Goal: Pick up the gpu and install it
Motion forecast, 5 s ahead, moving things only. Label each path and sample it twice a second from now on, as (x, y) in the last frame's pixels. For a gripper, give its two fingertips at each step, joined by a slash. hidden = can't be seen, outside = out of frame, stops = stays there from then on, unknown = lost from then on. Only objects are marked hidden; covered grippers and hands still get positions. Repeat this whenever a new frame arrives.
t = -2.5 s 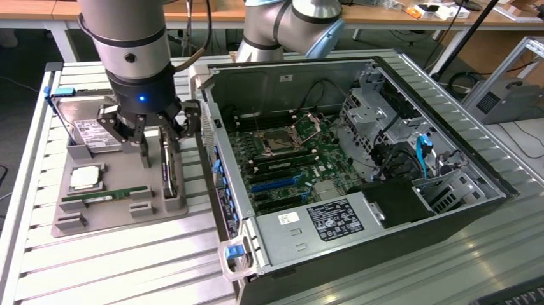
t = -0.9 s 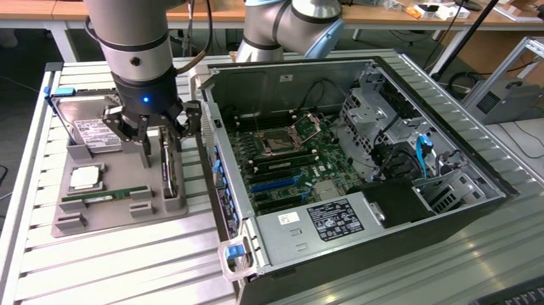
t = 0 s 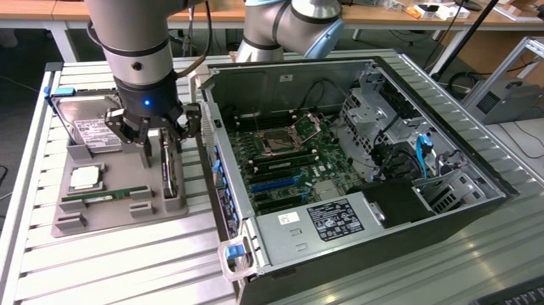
gripper: (178, 149)/(150, 151) (178, 148)/(151, 151) (178, 150)/(151, 153) (178, 152)/(152, 155) (179, 154)/(153, 156) (179, 154)/(153, 157) (173, 155)/(159, 157) stops

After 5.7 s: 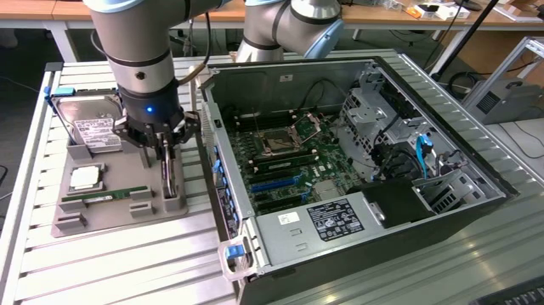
graphics card: (167, 164) (167, 163) (167, 162) (167, 161) (167, 160) (167, 159) (166, 158) (165, 157) stops
gripper: (171, 154)/(161, 155) (170, 153)/(161, 154) (170, 152)/(160, 153) (170, 151)/(160, 152) (170, 150)/(160, 151) (170, 149)/(160, 150) (169, 148)/(159, 149) (169, 147)/(159, 148) stops

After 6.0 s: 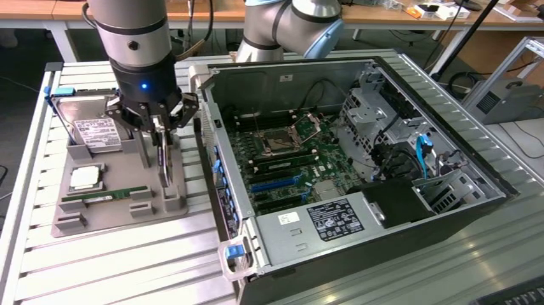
graphics card: (163, 151) (163, 150) (162, 148) (162, 147) (162, 146) (162, 144) (161, 143) (161, 142) stops
gripper: (168, 140)/(158, 141) (168, 138)/(157, 139) (167, 137)/(157, 138) (167, 136)/(157, 137) (167, 135)/(156, 135) (167, 133)/(156, 134) (166, 132)/(156, 133) (166, 131)/(156, 132) stops

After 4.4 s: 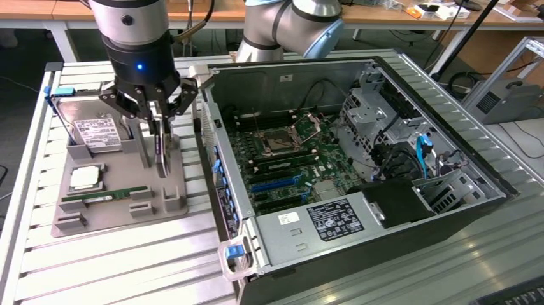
graphics card: (160, 140) (160, 138) (159, 136) (159, 135) (159, 133) (158, 132) (158, 130) (157, 125) (155, 119) stops
gripper: (166, 129)/(155, 130) (166, 127)/(155, 128) (165, 125)/(154, 126) (165, 124)/(154, 125) (165, 122)/(154, 123) (164, 121)/(153, 122) (164, 119)/(153, 120) (163, 115)/(152, 116) (162, 108)/(150, 109) (161, 105)/(150, 105) (161, 103)/(149, 104)

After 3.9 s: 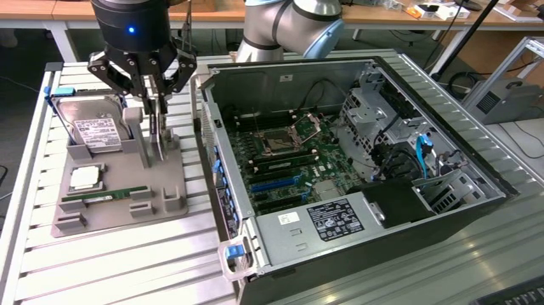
graphics card: (156, 119) (155, 117) (155, 115) (154, 113) (154, 112) (153, 110) (153, 109) (153, 108) (152, 106) stops
gripper: (162, 109)/(151, 110) (161, 105)/(150, 106) (161, 104)/(149, 104) (161, 102)/(149, 103) (161, 101)/(149, 102) (160, 99)/(149, 100) (160, 98)/(148, 99) (160, 97)/(148, 98) (160, 95)/(148, 96) stops

